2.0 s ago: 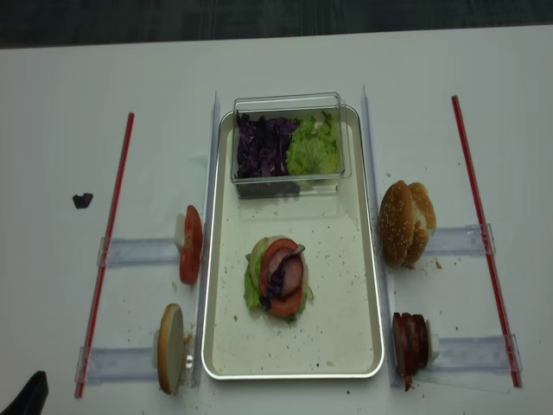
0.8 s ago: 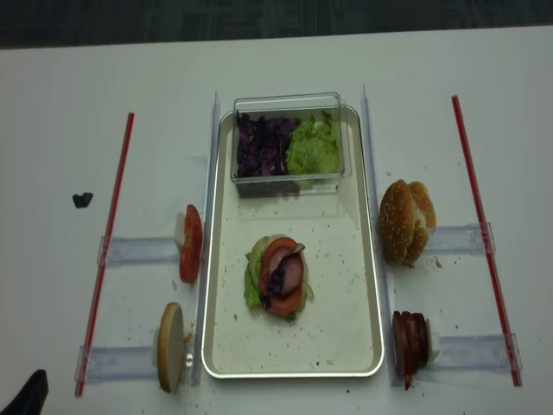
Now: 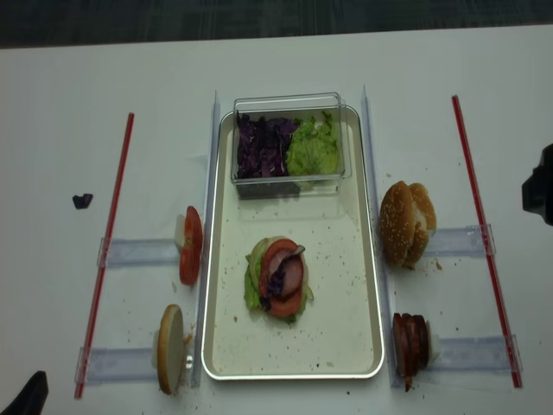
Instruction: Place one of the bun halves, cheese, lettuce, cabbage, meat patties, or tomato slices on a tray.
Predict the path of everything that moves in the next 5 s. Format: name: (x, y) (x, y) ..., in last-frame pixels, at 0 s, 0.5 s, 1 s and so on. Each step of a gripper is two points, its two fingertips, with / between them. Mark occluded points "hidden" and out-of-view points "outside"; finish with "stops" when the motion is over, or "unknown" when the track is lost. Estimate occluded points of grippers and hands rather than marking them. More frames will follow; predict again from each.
right gripper: (525, 209)/(551, 213) (488, 195)/(551, 199) (477, 194)/(545, 198) (466, 192)/(536, 196) (420, 190)/(487, 184) (381, 196)/(449, 187) (368, 209)/(434, 199) (362, 221)/(427, 213) (362, 223)/(416, 216) (368, 223)/(410, 217) (374, 224)/(407, 218)

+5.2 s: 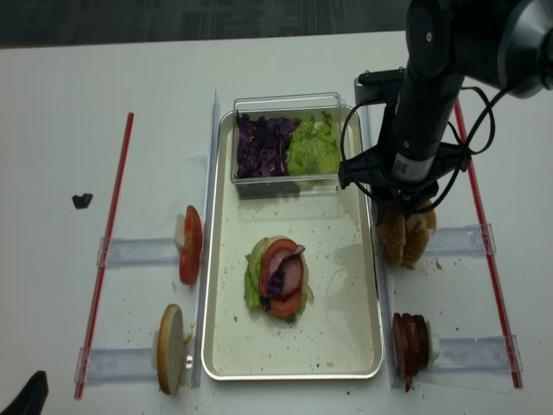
sesame bun top: (392, 225) (391, 225) (391, 223) (391, 221) (391, 219) (385, 200) (379, 181) (351, 176) (326, 218) (304, 257) (287, 258)
right gripper: (377, 225)/(406, 219) (385, 225)/(404, 220) (386, 224)/(404, 218) (387, 222)/(405, 216) (388, 221)/(405, 214) (381, 203)/(398, 196) (374, 185)/(390, 178) (349, 178)/(367, 172) (329, 218)/(346, 214) (311, 257)/(328, 254) (296, 258)/(314, 256)

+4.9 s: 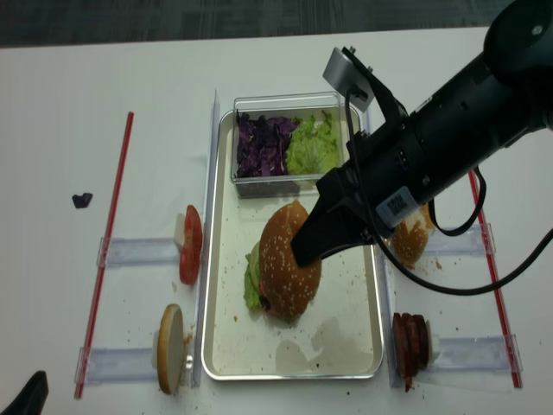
sesame bun top: (289, 260) (278, 249) (269, 237) (281, 248) (279, 256) (277, 258) (276, 264) (276, 266) (276, 265) (276, 268) (278, 270)
right gripper: (298, 260)/(316, 259) (287, 248)/(304, 247) (278, 233)/(295, 235) (290, 243)/(307, 245) (288, 252)/(305, 255) (286, 254)/(303, 256) (285, 259)/(302, 262) (284, 261)/(301, 264) (284, 261)/(301, 264) (285, 263)/(301, 266) (282, 259)/(303, 268)

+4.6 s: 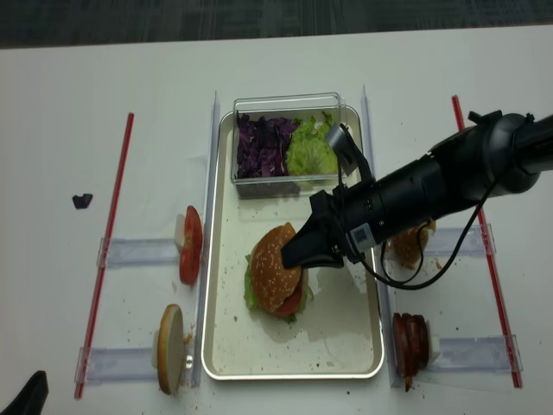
right gripper: (285, 263)/(302, 266) (282, 259)/(303, 268) (278, 254)/(304, 271) (275, 255)/(305, 276) (275, 258)/(305, 280) (281, 257)/(308, 279) (296, 237)/(324, 258) (303, 224)/(334, 240) (323, 183)/(362, 190) (357, 156)/(401, 151) (396, 139)/(444, 120)

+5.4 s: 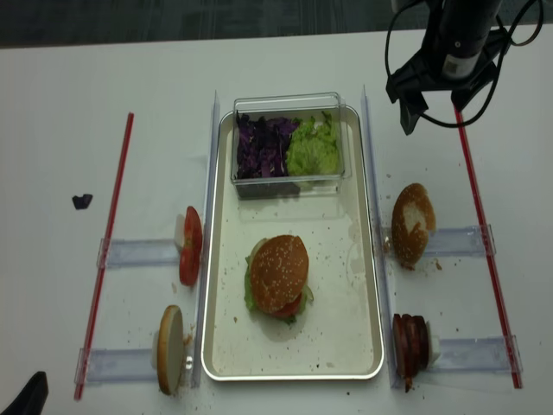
right gripper: (408, 134)/(458, 110) (443, 122)/(496, 106) (487, 113)/(545, 103) (492, 108)/(550, 99) (514, 90)/(551, 82) (533, 99)/(551, 92) outside outside outside outside outside

